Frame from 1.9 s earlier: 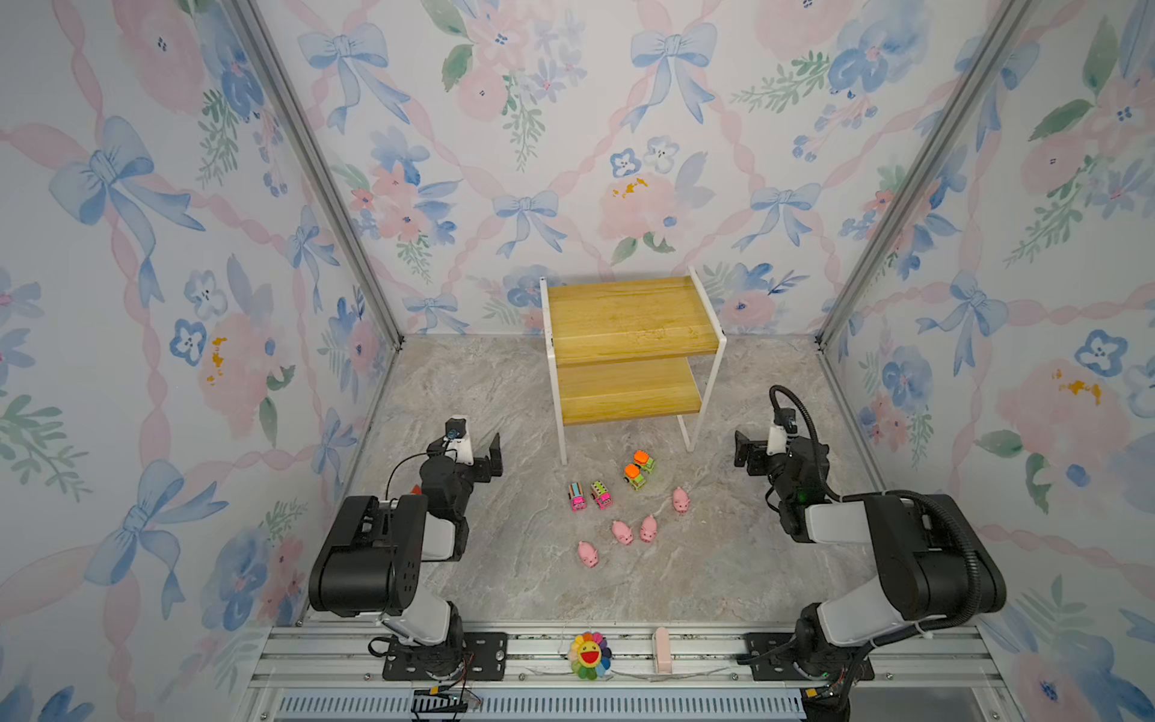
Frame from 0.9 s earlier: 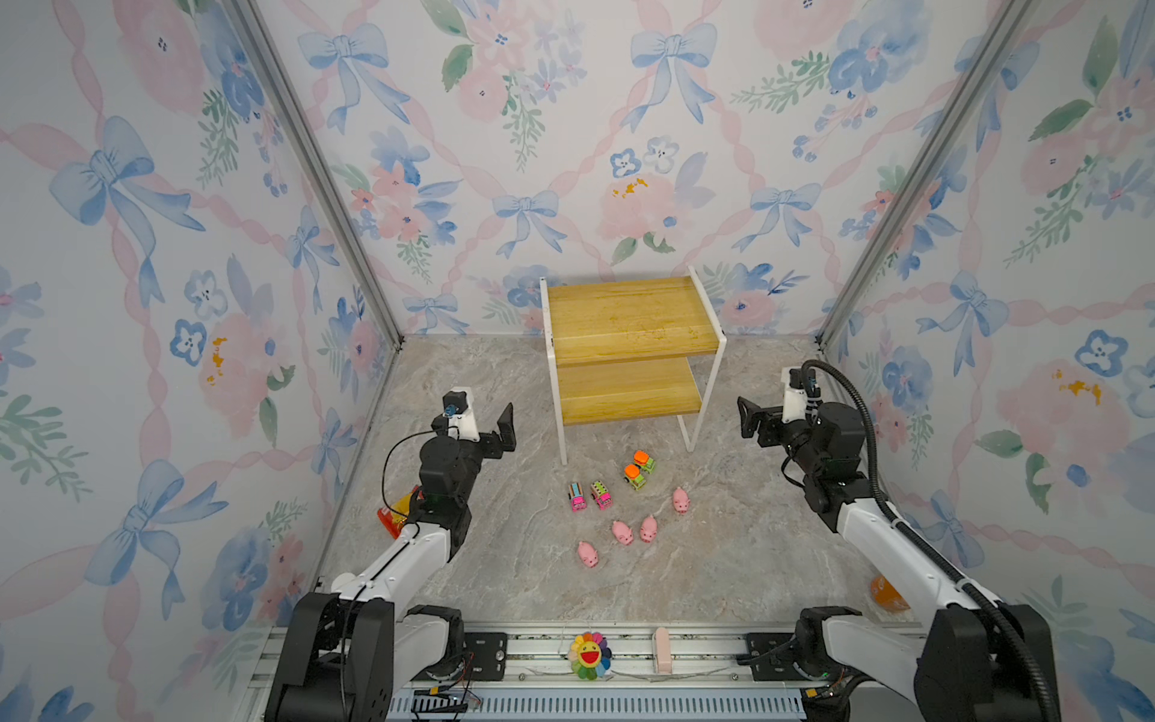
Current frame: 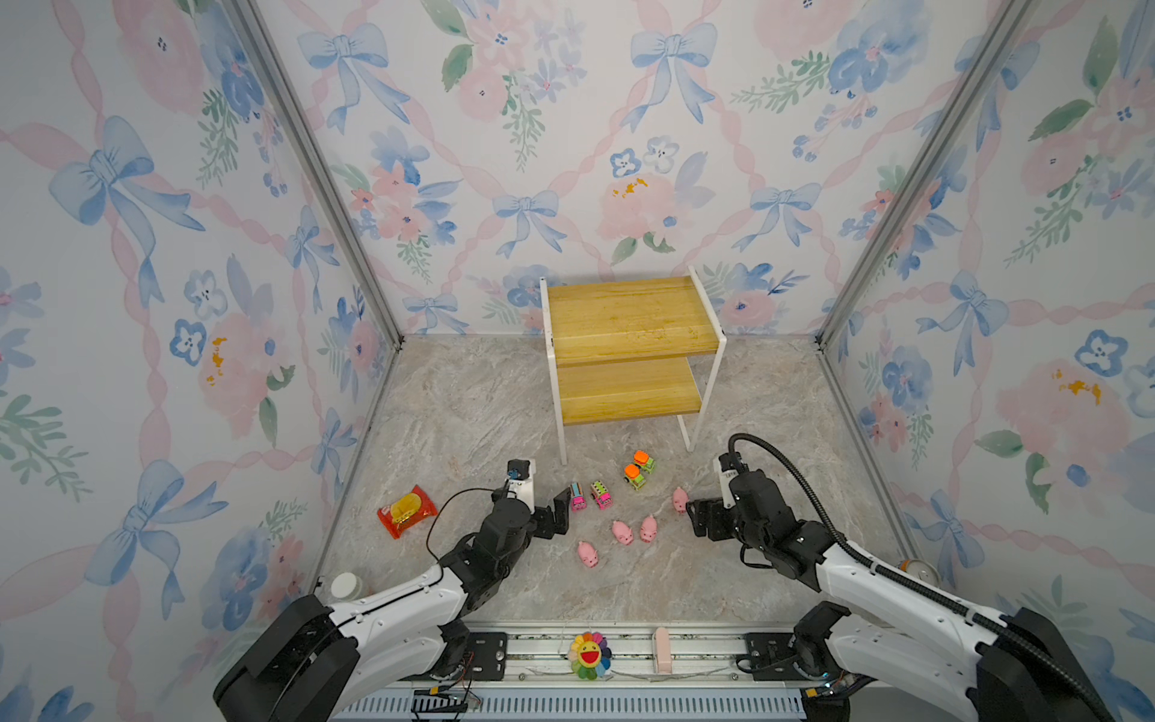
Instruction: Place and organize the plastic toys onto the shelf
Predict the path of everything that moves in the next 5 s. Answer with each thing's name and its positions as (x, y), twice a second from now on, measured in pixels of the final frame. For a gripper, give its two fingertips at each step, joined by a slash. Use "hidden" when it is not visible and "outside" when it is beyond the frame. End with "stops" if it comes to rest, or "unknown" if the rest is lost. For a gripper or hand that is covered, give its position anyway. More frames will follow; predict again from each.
pink toy pig: (680, 500) (680, 500) (680, 500) (680, 499) (682, 498) (684, 500) (700, 486) (687, 444) (675, 413) (669, 403) (668, 399)
robot's right gripper: (687, 507)/(722, 502) (671, 512)/(701, 506) (667, 504)/(693, 499) (666, 503)/(688, 498) (673, 502)/(686, 500) (676, 510)/(684, 507) (692, 488)/(700, 485) (681, 444)/(688, 441) (667, 416)/(676, 413) (658, 404)/(668, 402) (661, 399)/(672, 397)

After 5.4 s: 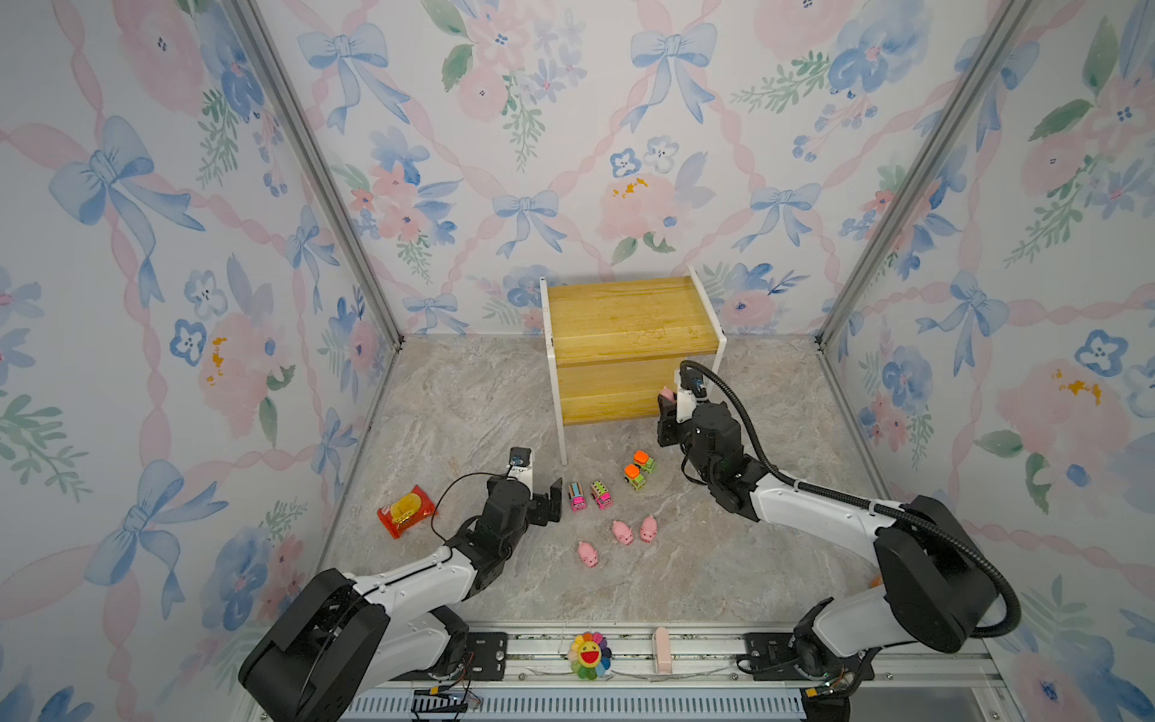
robot's right gripper: (660, 397)/(671, 395) (658, 396)/(669, 394) (659, 395)/(670, 393) (658, 397)/(674, 394) (657, 402)/(680, 398) (663, 427)/(690, 421) (678, 479)/(703, 470) (651, 536)/(671, 521) (641, 539)/(661, 525) (656, 520)/(678, 509) (660, 525)/(681, 514)

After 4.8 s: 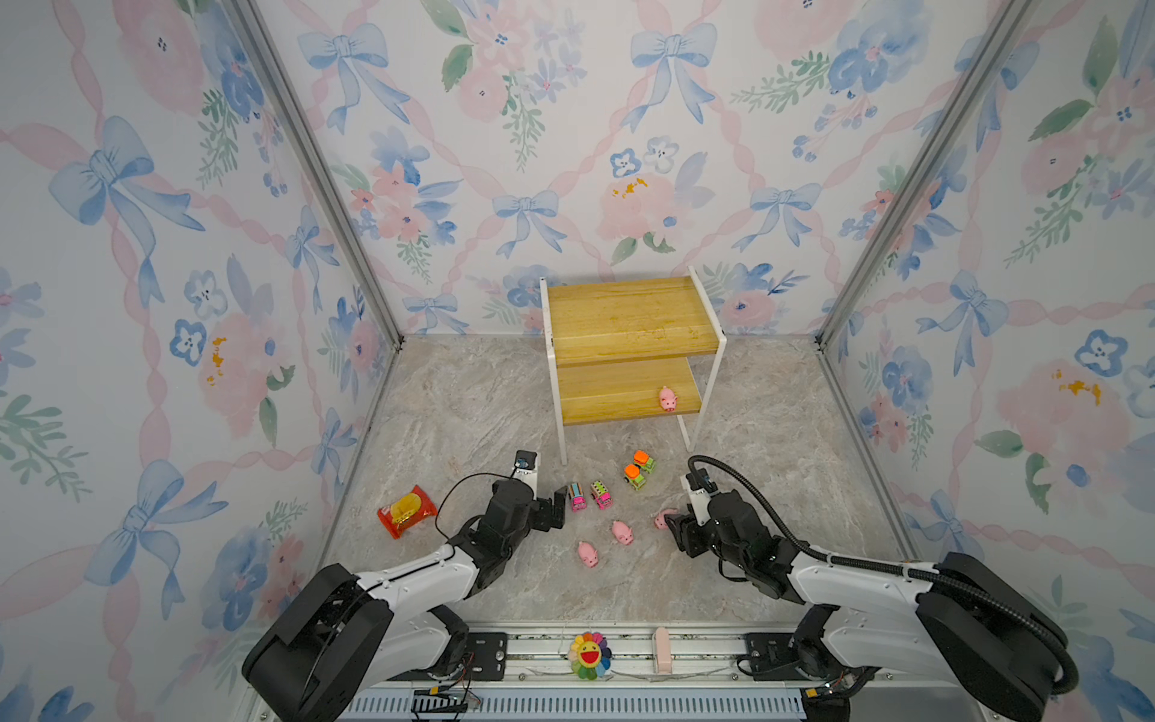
robot's right gripper: (665, 519)/(687, 508) (656, 529)/(674, 520) (674, 520)/(692, 513) (678, 530)/(690, 525) (679, 539)/(690, 535) (670, 504)/(681, 502) (669, 508)/(693, 501) (658, 534)/(687, 523) (651, 520)/(677, 512) (651, 510)/(666, 506) (652, 514)/(663, 510)

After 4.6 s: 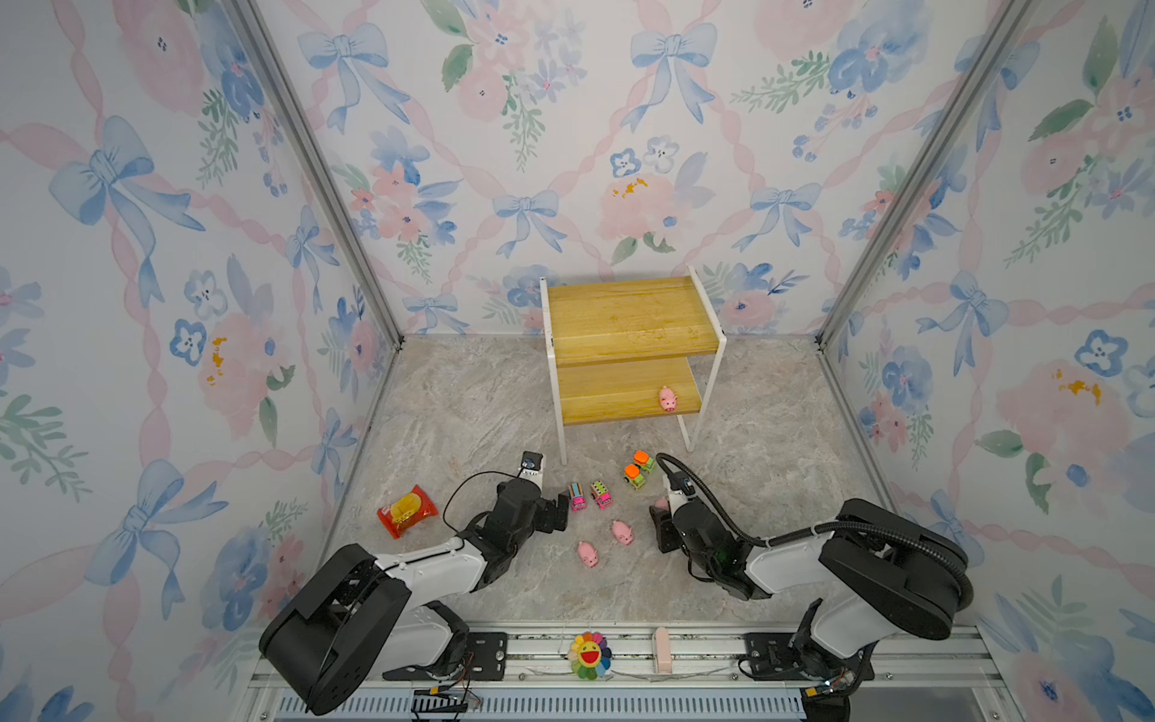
pink toy pig: (662, 507) (662, 507) (660, 504) (649, 479) (637, 444) (631, 417) (633, 404) stops
robot's right gripper: (652, 510)/(666, 506) (653, 517)/(664, 512) (653, 512)/(664, 506) (641, 486)/(652, 480) (622, 442)/(634, 435) (625, 418)/(637, 413) (623, 407)/(636, 403) stops

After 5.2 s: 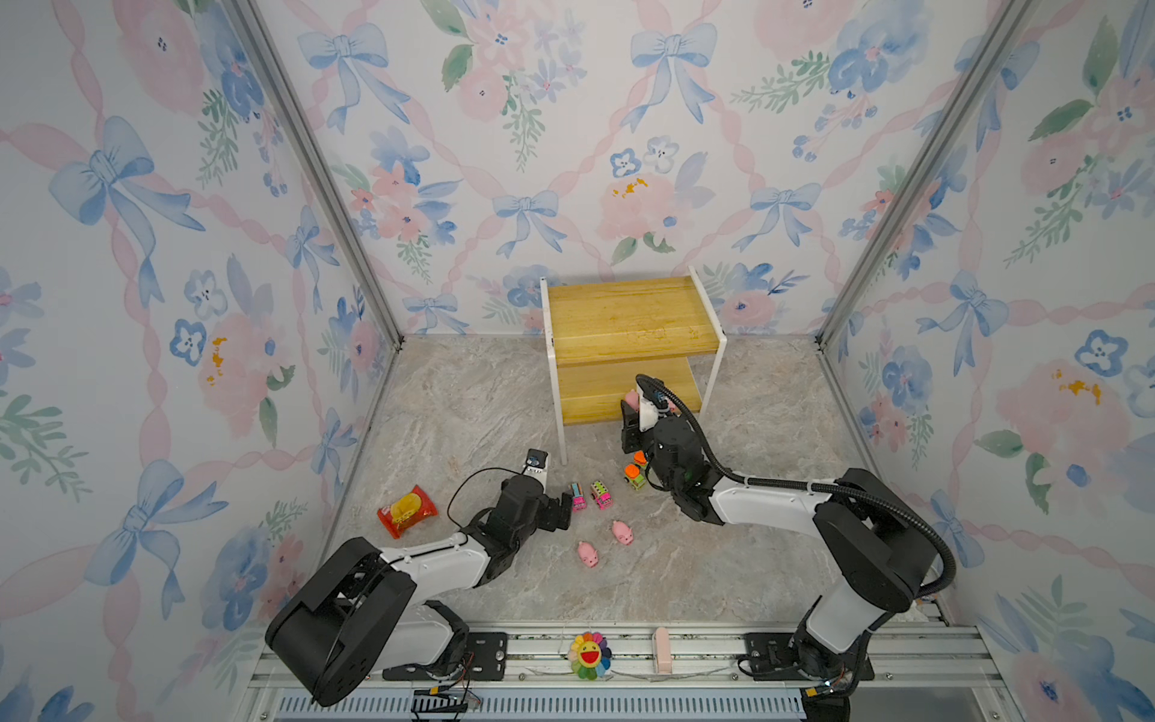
robot's right gripper: (623, 402)/(637, 399) (625, 401)/(639, 397) (624, 401)/(640, 398) (622, 402)/(642, 397) (623, 403)/(645, 398) (623, 410)/(650, 404) (621, 419)/(651, 410) (635, 453)/(666, 440) (644, 537)/(669, 519) (632, 548)/(655, 529) (615, 543)/(636, 524)

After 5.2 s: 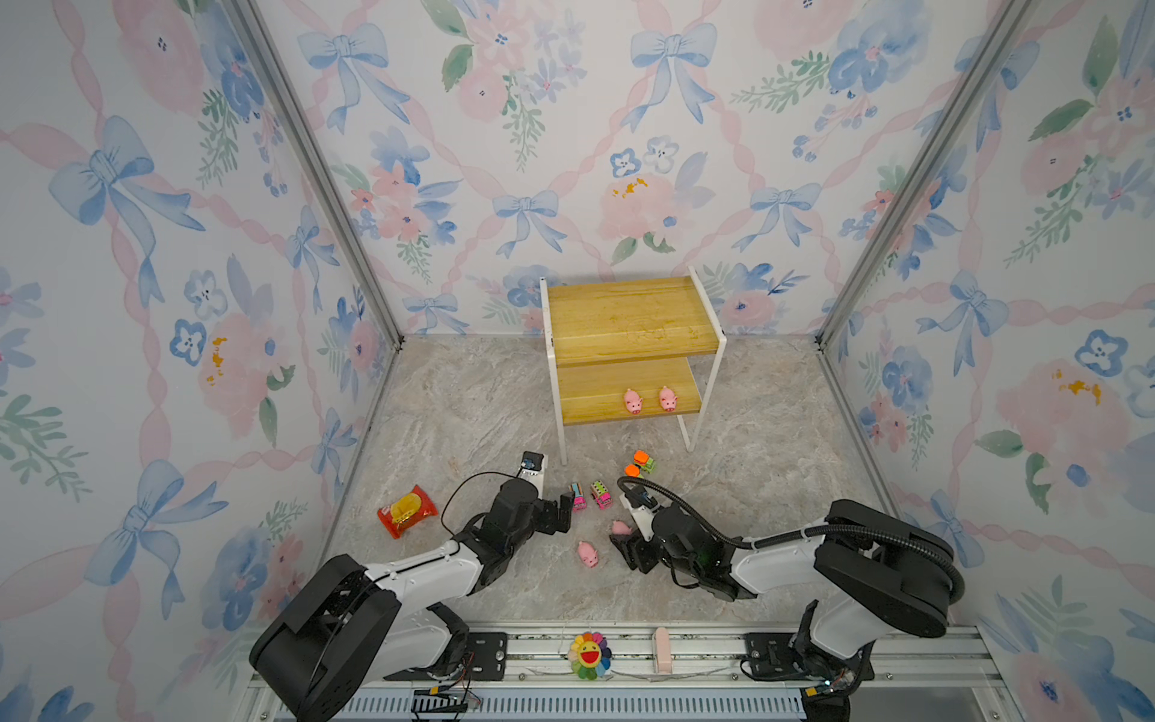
pink toy pig: (623, 531) (623, 531) (623, 530) (625, 528) (629, 530) (633, 521) (615, 471) (606, 430) (608, 411) (603, 406) (599, 403)
robot's right gripper: (611, 539)/(632, 521) (614, 541)/(635, 523) (613, 541)/(633, 524) (619, 536)/(633, 525) (623, 542)/(636, 531) (629, 534)/(641, 523) (605, 479)/(620, 469) (597, 433)/(614, 427) (598, 412)/(615, 408) stops

